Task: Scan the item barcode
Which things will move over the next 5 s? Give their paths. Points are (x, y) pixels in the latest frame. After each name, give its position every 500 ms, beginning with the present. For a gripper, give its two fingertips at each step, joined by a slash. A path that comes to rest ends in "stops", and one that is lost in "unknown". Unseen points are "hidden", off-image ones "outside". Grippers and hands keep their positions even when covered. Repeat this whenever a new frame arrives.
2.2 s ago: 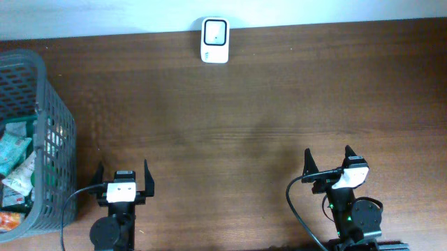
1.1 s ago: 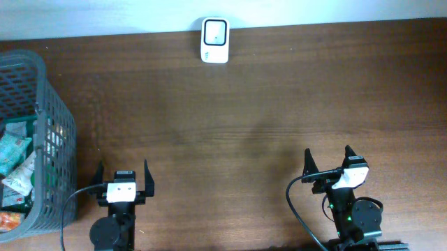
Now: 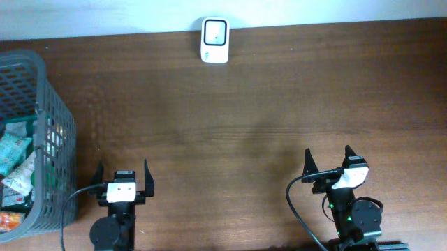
green-lidded jar: (43, 180) hidden hidden hidden hidden hidden (221, 120) stops
left gripper: (101, 161)/(145, 160) (120, 115)/(136, 136) (114, 96)/(114, 128) (72, 118)/(75, 144) (29, 139)/(36, 161) (98, 131)/(110, 144) (193, 117)/(213, 120) (181, 91)/(197, 95) (4, 73)/(17, 84) (8, 129)/(16, 142) (14, 138)/(18, 153)

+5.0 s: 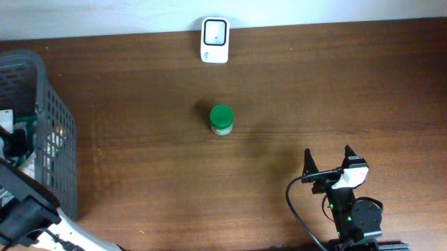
white tube with tan cap: (25, 172) hidden (25, 172) (25, 172) (25, 172) (25, 172) (25, 172) (101, 124) (165, 108) (175, 114) (175, 114)
left gripper: (14, 138)/(18, 153) (10, 71)/(19, 92) (153, 106)/(163, 104) (146, 47)/(147, 71) (102, 66)/(104, 89) (60, 111)/(67, 124) (17, 157)/(29, 159) (100, 108)/(104, 122) (170, 93)/(166, 112) (61, 65)/(66, 88) (28, 93)/(34, 116)

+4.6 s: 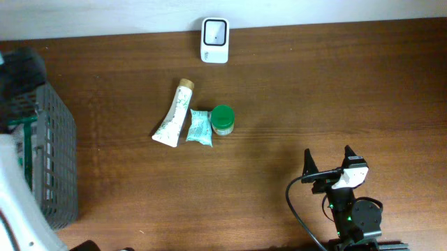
large flat green package: (21, 165) (21, 165) (21, 165) (83, 152) (160, 137) (237, 122) (258, 128) (260, 133) stops
small orange packet: hidden hidden (10, 221) (10, 220) (10, 220) (10, 219) (10, 219) hidden hidden (6, 207) hidden
left gripper: (31, 56)/(38, 80) (27, 103)/(32, 125) (22, 150)/(27, 171) (85, 141)/(89, 160) (163, 129)/(167, 147) (241, 117)/(244, 133) (155, 80)/(163, 103) (64, 111)/(71, 132) (13, 175)/(16, 189) (17, 172)/(20, 187) outside

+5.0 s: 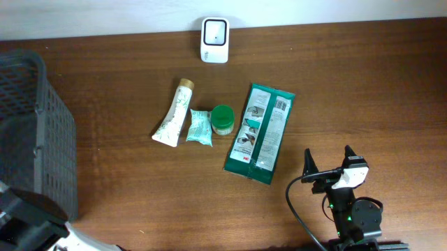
small teal packet: (200, 128) (200, 128) (205, 126) stops
white tube with tan cap: (175, 114) (175, 114) (183, 114) stops
large flat green package: (260, 133) (260, 133) (260, 133) (260, 133) (260, 133) (260, 133) (260, 133) (256, 128) (256, 127) (267, 139) (279, 149)
small orange packet: hidden (129, 94) hidden hidden (158, 129) stops
left gripper: outside (138, 77)/(135, 93) (162, 104)/(159, 122) (181, 118)/(179, 137) (228, 115)/(220, 135) (232, 99)/(225, 119) (171, 70)/(170, 96) (172, 70)/(172, 96) (172, 70)/(172, 96) (162, 68)/(162, 94) (122, 66)/(124, 91)
right gripper: (307, 149)/(348, 146) (307, 149)/(348, 146) (307, 149)/(348, 146) (307, 149)/(348, 146) (303, 151)/(342, 146) (295, 143)/(308, 136) (291, 136)/(288, 132) (261, 128)/(259, 125) (250, 127)/(248, 124) (265, 143)/(264, 140) (275, 158)/(273, 155)

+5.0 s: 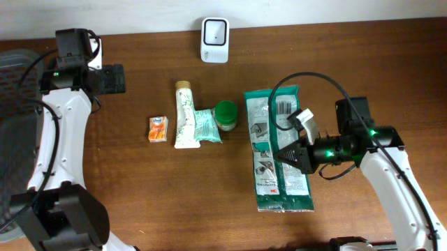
large flat green package: (279, 149) (266, 132) (250, 130) (264, 59) (260, 34) (248, 32) (250, 30) (312, 66) (357, 98) (353, 114) (350, 123)
right gripper: (275, 158)/(273, 155) (264, 141)/(263, 139) (247, 136)/(245, 133) (259, 59)/(261, 57) (257, 33)/(261, 32) (249, 34)/(253, 32) (250, 34)/(254, 33) (305, 73)/(308, 70) (354, 100)/(356, 96) (348, 103)/(353, 92) (288, 95)/(293, 76)

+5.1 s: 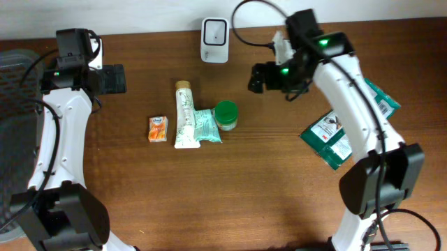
green-lidded jar: (226, 116) (226, 116) (234, 117) (241, 127) (242, 129) (226, 122) (208, 114) (220, 82) hidden hidden hidden
right gripper: (250, 89)/(254, 68) (222, 107)/(243, 102) (222, 116)/(246, 112) (236, 133)/(247, 119) (228, 126)/(253, 116) (217, 121)/(233, 110) (206, 118)/(209, 104) (221, 88)/(224, 76) (220, 46)/(230, 37) (212, 27)/(227, 21) (223, 28)/(236, 22)

